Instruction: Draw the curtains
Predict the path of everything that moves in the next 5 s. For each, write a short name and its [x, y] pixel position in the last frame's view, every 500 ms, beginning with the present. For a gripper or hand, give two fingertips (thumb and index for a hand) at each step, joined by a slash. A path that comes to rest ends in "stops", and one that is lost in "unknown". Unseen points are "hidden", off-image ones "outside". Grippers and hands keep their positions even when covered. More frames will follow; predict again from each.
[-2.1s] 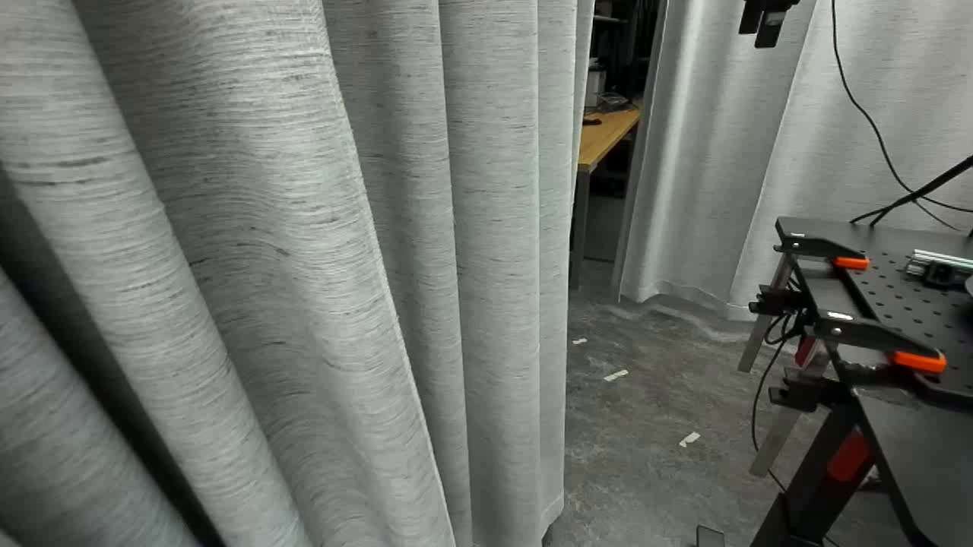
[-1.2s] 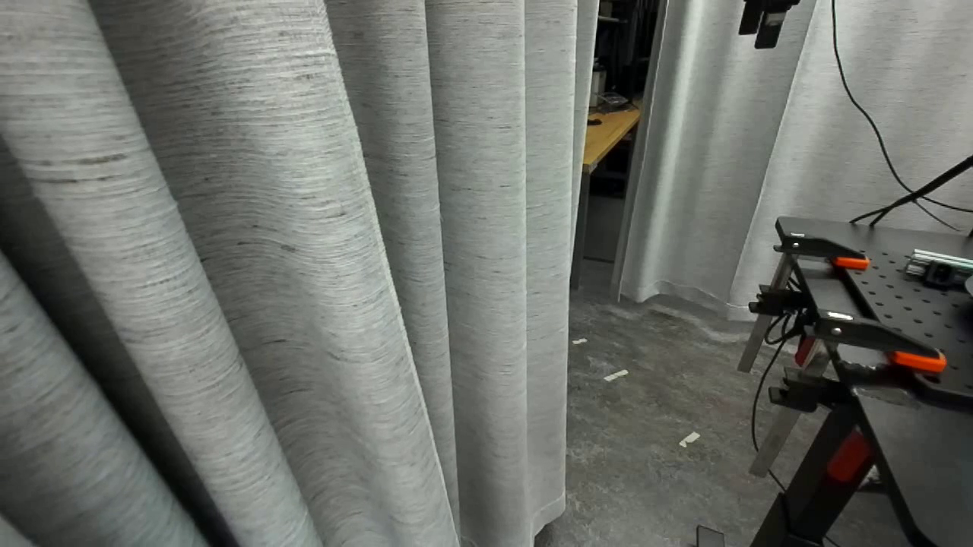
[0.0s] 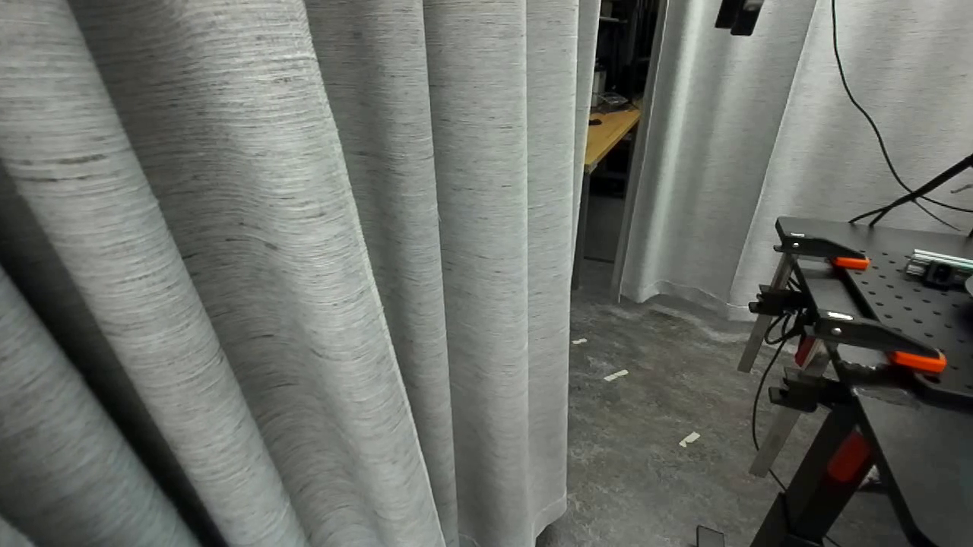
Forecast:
white VR controller: hidden hidden hidden hidden hidden hidden [965, 158] [968, 158] [960, 156] [925, 141] [917, 128]
human hand: outside [971, 132]/[962, 140] outside outside outside [971, 155]/[958, 160] [969, 147]/[956, 155] [971, 146]/[960, 153] [968, 140]/[952, 143] [933, 128]/[907, 128] [925, 116]/[896, 119]

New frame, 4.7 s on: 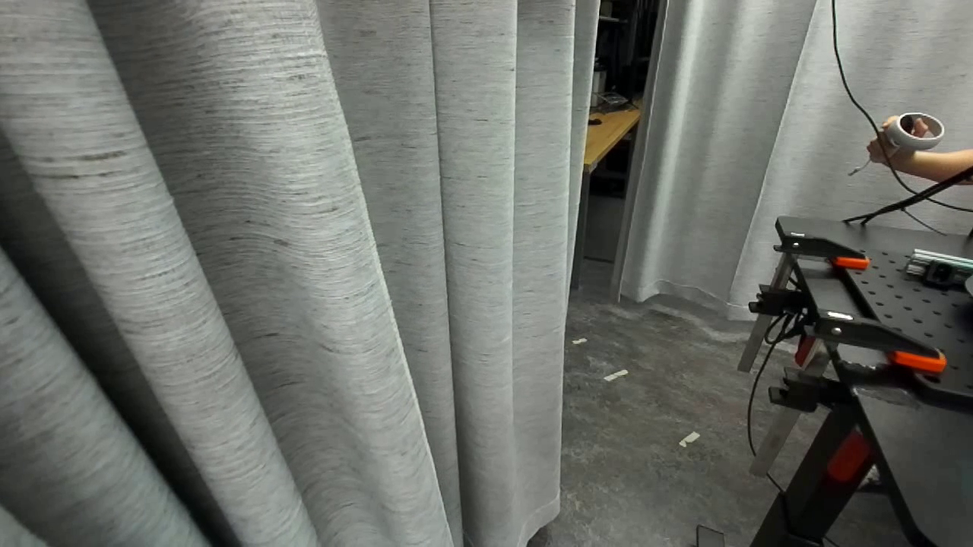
grey fabric curtain: [286, 270] [288, 267] [292, 264] [291, 262] [299, 260] [309, 259] [317, 258] [321, 257] [318, 256] [313, 257] [308, 260]
white VR controller: [911, 135] [920, 125] [941, 113] hidden hidden hidden hidden hidden hidden hidden hidden
human hand: [918, 123]/[888, 123] [929, 113]/[900, 117] [949, 101]/[926, 109] outside outside outside outside outside outside outside outside

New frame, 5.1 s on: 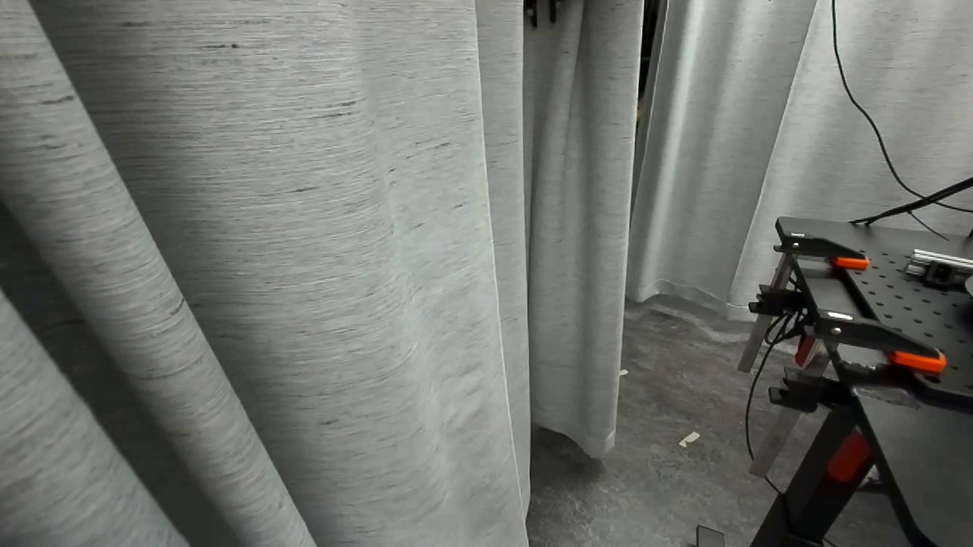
robot gripper: [534, 27]/[553, 23] [543, 46]/[558, 46] [540, 23]/[555, 23] outside outside outside outside outside outside [599, 8]/[610, 9] outside

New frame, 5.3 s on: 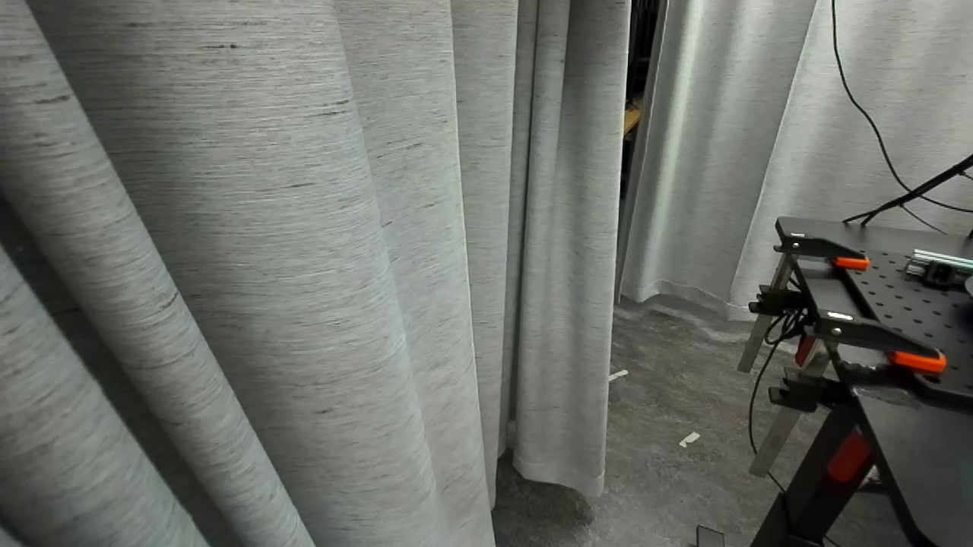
grey fabric curtain: [303, 264] [303, 264] [301, 265] [302, 266] [304, 265] [304, 263] [303, 261] [303, 258] [315, 256] [330, 256] [335, 257]
human hand: outside [971, 149]/[964, 156] [971, 149]/[963, 155] [970, 148]/[956, 153] [941, 130]/[914, 137] outside outside outside outside outside outside

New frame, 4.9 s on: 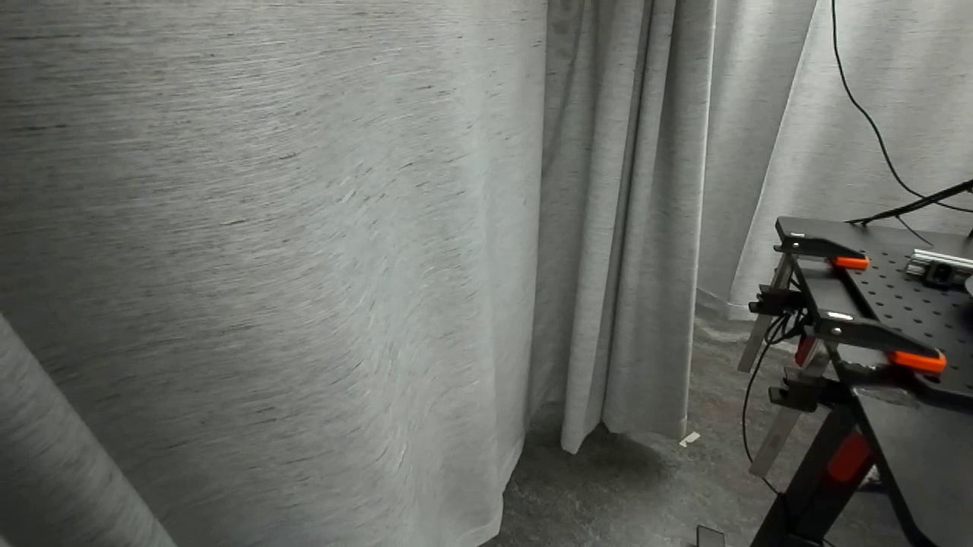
grey fabric curtain: [338, 257] [329, 259] [317, 261] [299, 264] [292, 264] [301, 264] [312, 267] [314, 270] [310, 271] stops

